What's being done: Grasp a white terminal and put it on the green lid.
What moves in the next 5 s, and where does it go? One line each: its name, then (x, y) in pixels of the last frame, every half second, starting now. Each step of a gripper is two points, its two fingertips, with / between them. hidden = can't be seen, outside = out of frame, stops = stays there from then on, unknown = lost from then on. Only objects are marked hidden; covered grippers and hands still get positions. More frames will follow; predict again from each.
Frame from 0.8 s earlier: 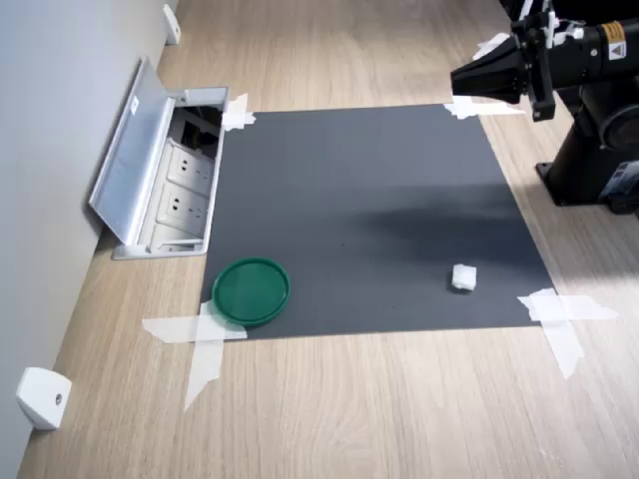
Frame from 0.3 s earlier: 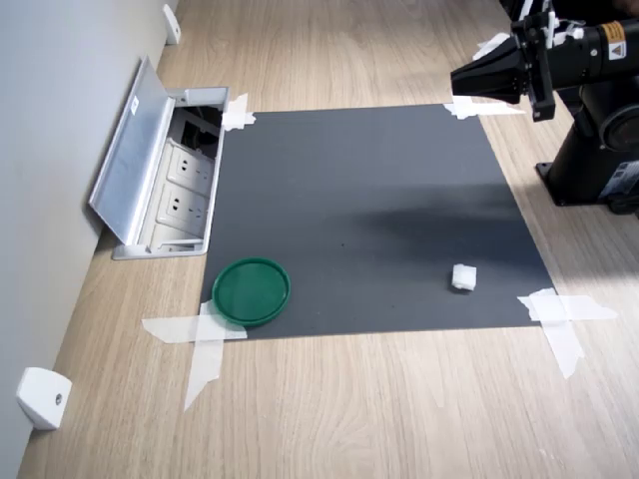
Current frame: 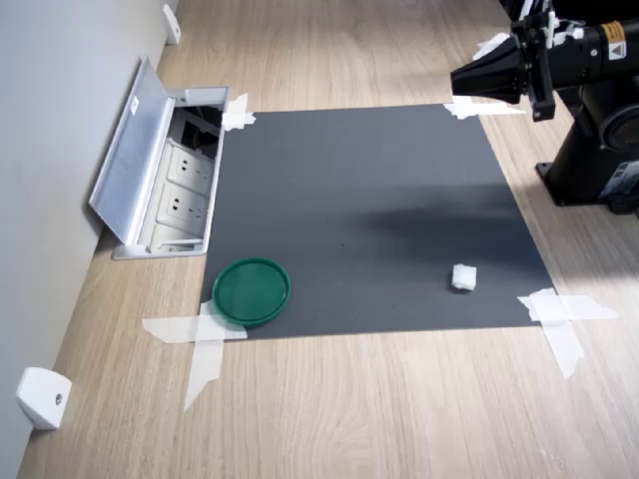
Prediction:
black robot gripper: (451, 76)/(453, 92) (451, 76)/(453, 92) (453, 64)/(458, 81) (462, 79)/(474, 98) (474, 111)/(498, 132) (486, 144)/(521, 167) (475, 186)/(516, 214) (458, 230)/(503, 264) (448, 254)/(493, 290) (444, 264)/(481, 296) (436, 266)/(467, 293)

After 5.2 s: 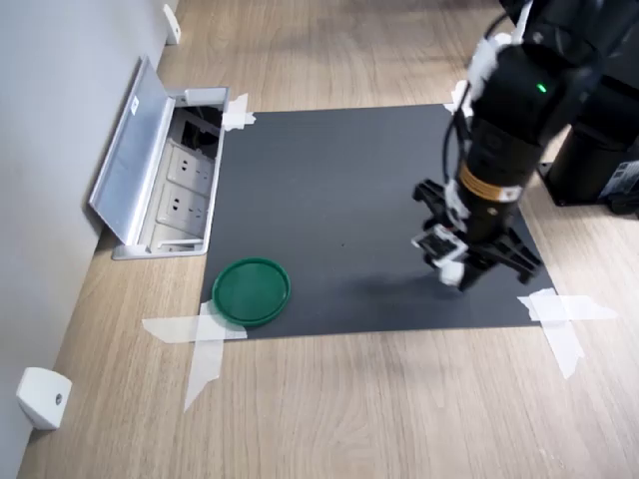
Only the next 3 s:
white terminal block: (452, 272) (338, 245) (258, 274) (256, 282) stops
black robot gripper: (432, 264)/(462, 290) (326, 240)/(348, 263) (249, 268)/(268, 290) (246, 275)/(265, 297) (245, 260)/(265, 288) (265, 186)/(285, 208) (374, 41)/(386, 62)

